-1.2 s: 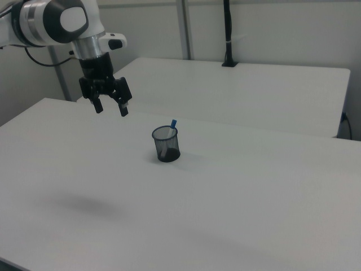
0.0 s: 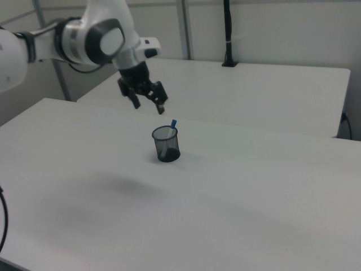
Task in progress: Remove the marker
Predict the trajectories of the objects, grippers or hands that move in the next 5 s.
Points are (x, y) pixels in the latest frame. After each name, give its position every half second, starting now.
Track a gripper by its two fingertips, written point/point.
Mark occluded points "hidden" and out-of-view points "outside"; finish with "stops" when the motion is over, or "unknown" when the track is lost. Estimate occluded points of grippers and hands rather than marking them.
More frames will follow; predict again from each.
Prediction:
blue and white marker: (168, 139) (168, 139) (168, 138) (168, 136) (169, 134) (169, 120) (158, 120) (139, 135) (124, 148) (129, 155) (133, 156)
gripper: (162, 112)/(140, 107) (184, 121)/(164, 114) (186, 125)/(171, 120) (181, 125)/(168, 120) (178, 122)/(174, 121) (179, 104)/(174, 102) (168, 92)/(164, 91) (135, 111)/(130, 110) (134, 131)/(130, 130) (139, 128)/(122, 125) (133, 118)/(113, 114)

